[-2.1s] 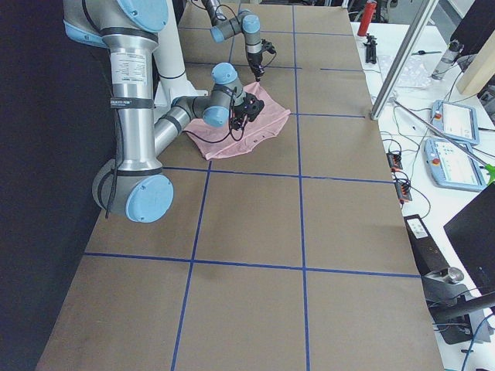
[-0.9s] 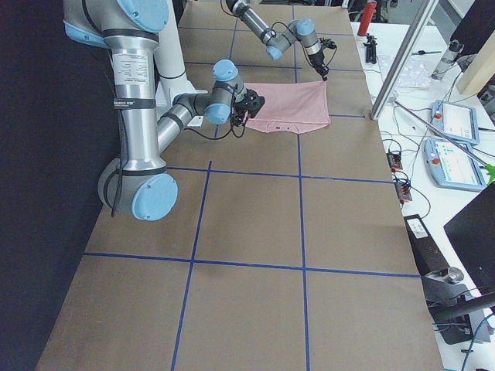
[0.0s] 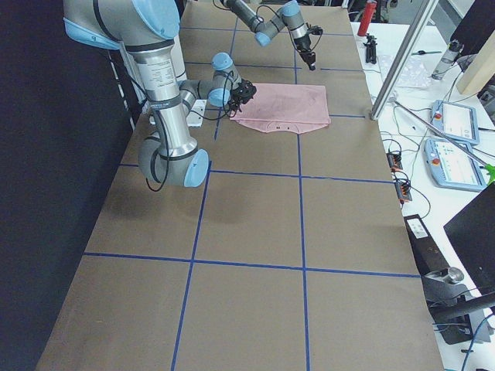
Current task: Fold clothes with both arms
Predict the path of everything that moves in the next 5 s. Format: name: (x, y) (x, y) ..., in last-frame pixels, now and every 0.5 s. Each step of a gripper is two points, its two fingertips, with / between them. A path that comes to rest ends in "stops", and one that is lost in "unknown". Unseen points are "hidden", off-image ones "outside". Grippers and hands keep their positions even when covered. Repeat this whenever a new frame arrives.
robot's left gripper: (312, 71)/(314, 72) (308, 69)/(309, 70) (307, 69)/(309, 70) (307, 69)/(309, 69) (307, 69)/(309, 69) (282, 72)/(285, 73) (252, 82)/(255, 83) (243, 83)/(247, 85) (237, 82)/(241, 85) (234, 84)/(237, 86) (235, 85)/(235, 85)
robot's right gripper: (252, 99)/(241, 111) (251, 107)/(241, 118) (249, 112)/(239, 122) (246, 116)/(239, 123) (243, 119)/(242, 119) stops

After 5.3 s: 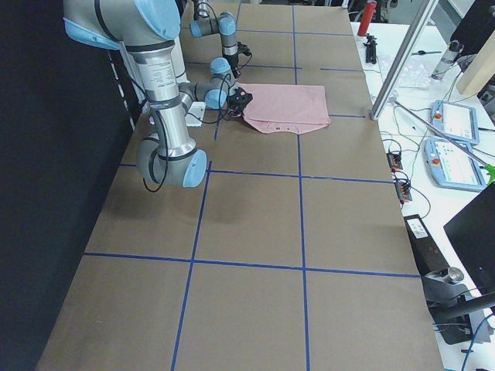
pink shirt: (282, 107) (277, 108) (280, 109) (287, 110) (293, 111) (299, 112) stops
robot's left gripper: (235, 83)/(235, 83) (231, 72)/(231, 72) (253, 70)/(253, 70) (283, 75)/(283, 75) (299, 79)/(300, 79) (308, 79)/(309, 80) (314, 79)/(318, 81) (310, 73)/(318, 75) (295, 56)/(300, 58) (297, 22)/(297, 28) outside/(291, 1)
robot's right gripper: (243, 116)/(242, 117) (237, 105)/(236, 106) (256, 102)/(255, 103) (291, 107)/(290, 108) (310, 111)/(310, 111) (319, 117)/(318, 117) (336, 112)/(329, 119) (338, 101)/(326, 115) (328, 114)/(316, 130) (326, 154)/(320, 174) (311, 199)/(314, 224)

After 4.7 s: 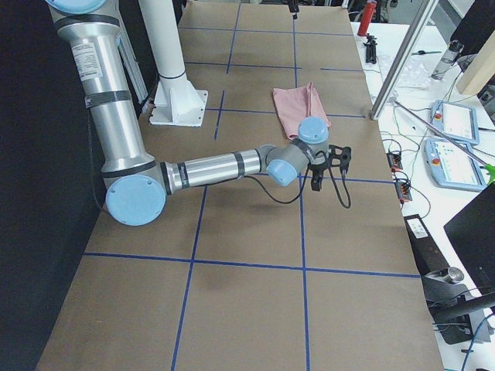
robot's left gripper: (299, 9)/(296, 15) outside outside outside outside outside outside/(263, 2) outside/(266, 2) stops
robot's right gripper: (320, 175)/(318, 197) (307, 204)/(311, 230) (285, 206)/(289, 230) (272, 211)/(276, 235) (271, 206)/(274, 231) (271, 203)/(274, 227) (269, 198)/(273, 222) stops

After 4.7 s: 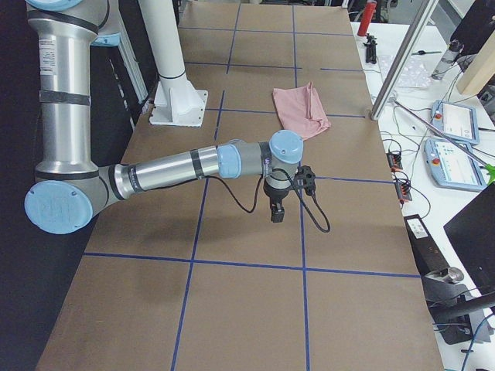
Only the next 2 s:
robot's right gripper: (270, 195)/(274, 219) (270, 195)/(274, 219) (269, 196)/(273, 220) (260, 199)/(262, 223) (257, 214)/(260, 238)

